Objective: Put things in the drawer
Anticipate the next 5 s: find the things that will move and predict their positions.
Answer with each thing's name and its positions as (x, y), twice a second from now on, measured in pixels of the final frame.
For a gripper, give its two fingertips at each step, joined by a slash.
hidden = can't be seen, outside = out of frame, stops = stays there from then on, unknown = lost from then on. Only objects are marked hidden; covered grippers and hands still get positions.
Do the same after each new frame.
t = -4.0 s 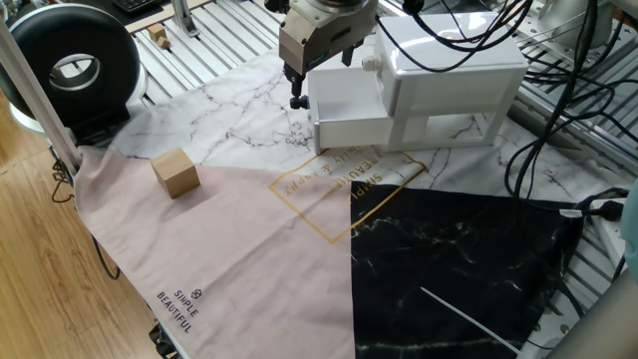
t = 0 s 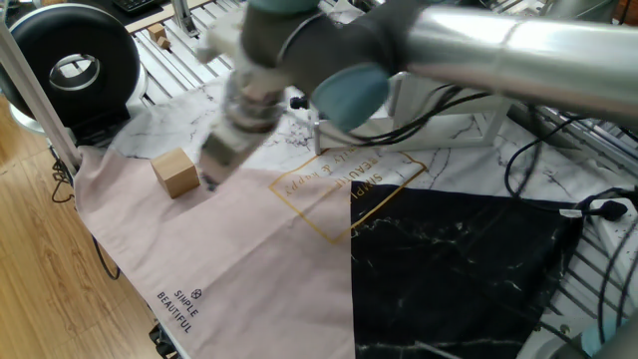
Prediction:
gripper: (237, 166)/(240, 164) (185, 167)/(188, 165) (172, 166)/(175, 164) (164, 166)/(188, 150) (160, 154)/(181, 141) (163, 141)/(183, 128) (162, 143)/(183, 130) (161, 145)/(182, 133) (163, 145)/(184, 133) (163, 163)/(190, 147) (159, 167)/(191, 147)

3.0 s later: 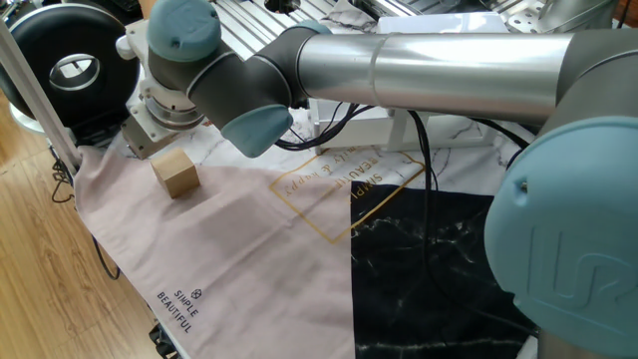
gripper: (162, 143)/(183, 130) (161, 145)/(182, 133) (163, 145)/(183, 133) (163, 163)/(190, 147) (159, 167)/(191, 147) (155, 171)/(196, 146) (156, 174)/(198, 150) (165, 176)/(197, 157) (168, 184)/(198, 165) (156, 195)/(194, 166) (157, 190)/(195, 161)

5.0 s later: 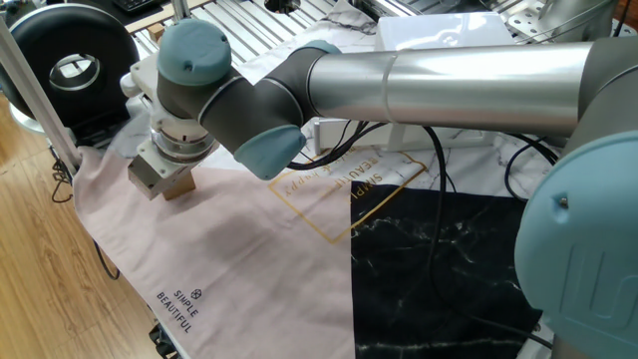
gripper: (156, 190)/(195, 161) (150, 188)/(191, 162) (152, 184)/(193, 157) (151, 179)/(191, 153) (160, 184)/(200, 156) (158, 191)/(198, 165) (149, 190)/(190, 165) (152, 184)/(186, 163) (169, 176)/(179, 170) (174, 173)/(178, 171) (173, 170)/(177, 168)

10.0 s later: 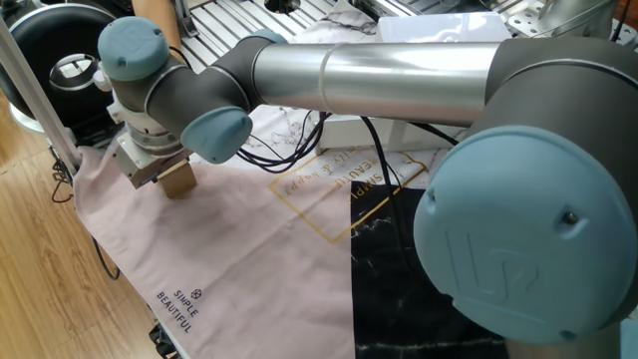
wooden cube: (174, 174) (181, 173) (181, 158) (196, 131) (220, 121) (249, 110) (265, 105) (253, 116) (241, 126) (265, 109) (308, 89)
gripper: (172, 169)/(175, 167) (179, 167)/(182, 165) (176, 159)/(180, 157) (187, 134)/(191, 132) (216, 113)/(219, 111) (259, 97)/(261, 94) (258, 101)/(260, 98) (231, 132)/(235, 129) (226, 137)/(229, 135) (254, 107)/(257, 105) (303, 85)/(305, 82)

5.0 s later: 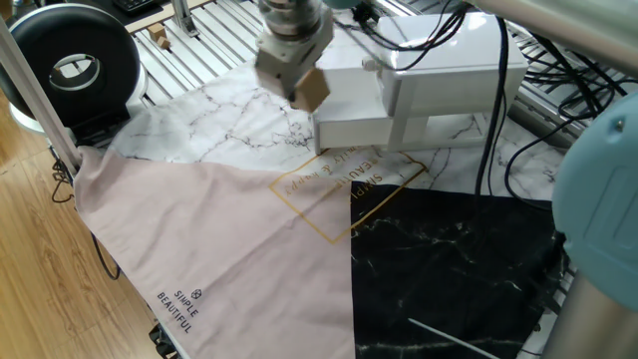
wooden cube: (308, 89) (313, 93) (293, 106) (306, 93) (316, 86) (328, 79) (337, 73) (336, 77) (335, 81) (336, 85) (336, 88)
gripper: (300, 86)/(303, 84) (307, 91)/(309, 88) (288, 101)/(291, 99) (291, 97)/(294, 95) (314, 80)/(317, 77) (334, 70)/(336, 68) (333, 69)/(335, 67) (330, 71)/(332, 69) (332, 80)/(334, 78) (330, 85)/(336, 79) (325, 93)/(336, 80)

